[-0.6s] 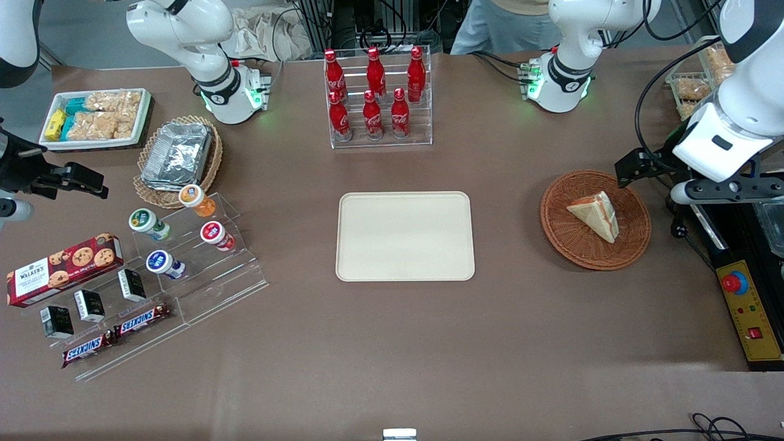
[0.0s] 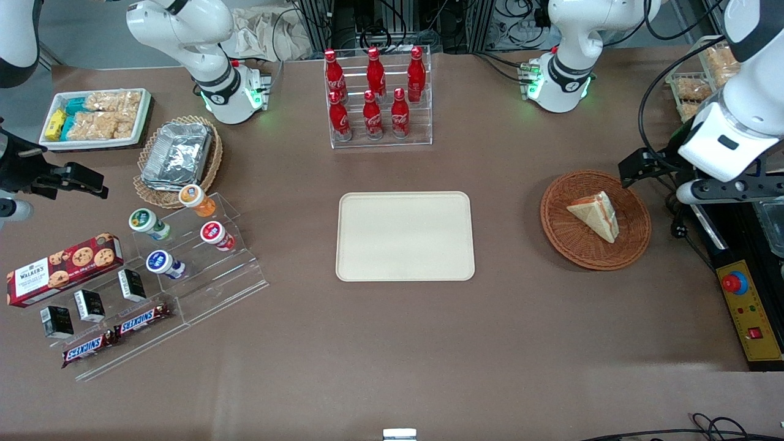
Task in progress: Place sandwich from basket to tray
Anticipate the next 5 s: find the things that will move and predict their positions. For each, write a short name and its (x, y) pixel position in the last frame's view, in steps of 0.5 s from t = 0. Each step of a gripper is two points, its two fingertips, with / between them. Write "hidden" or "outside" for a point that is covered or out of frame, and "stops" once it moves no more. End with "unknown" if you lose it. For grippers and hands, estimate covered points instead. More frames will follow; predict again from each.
gripper: (623, 184)/(672, 181) (653, 167)/(695, 148) (663, 150)/(691, 120) (654, 152)/(672, 121) (614, 193)/(630, 160) (607, 211)/(621, 181) (603, 216)/(616, 187) (595, 216)/(608, 189) (587, 218)/(600, 192) (586, 217)/(594, 203) (595, 213)/(602, 202)

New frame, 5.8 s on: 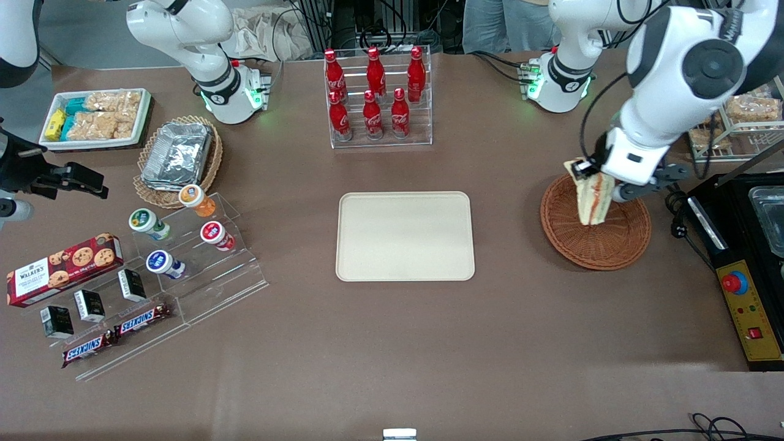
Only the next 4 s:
triangular sandwich: (592, 194) (519, 196) (472, 213) (460, 227) stops
gripper: (582, 178)/(592, 174) (507, 167)/(518, 166) (468, 192)/(478, 192) (455, 213)/(464, 212) (452, 218)/(461, 217) (442, 220)/(472, 216) (453, 230)/(487, 223) (503, 239)/(544, 230) (601, 219)/(646, 208)

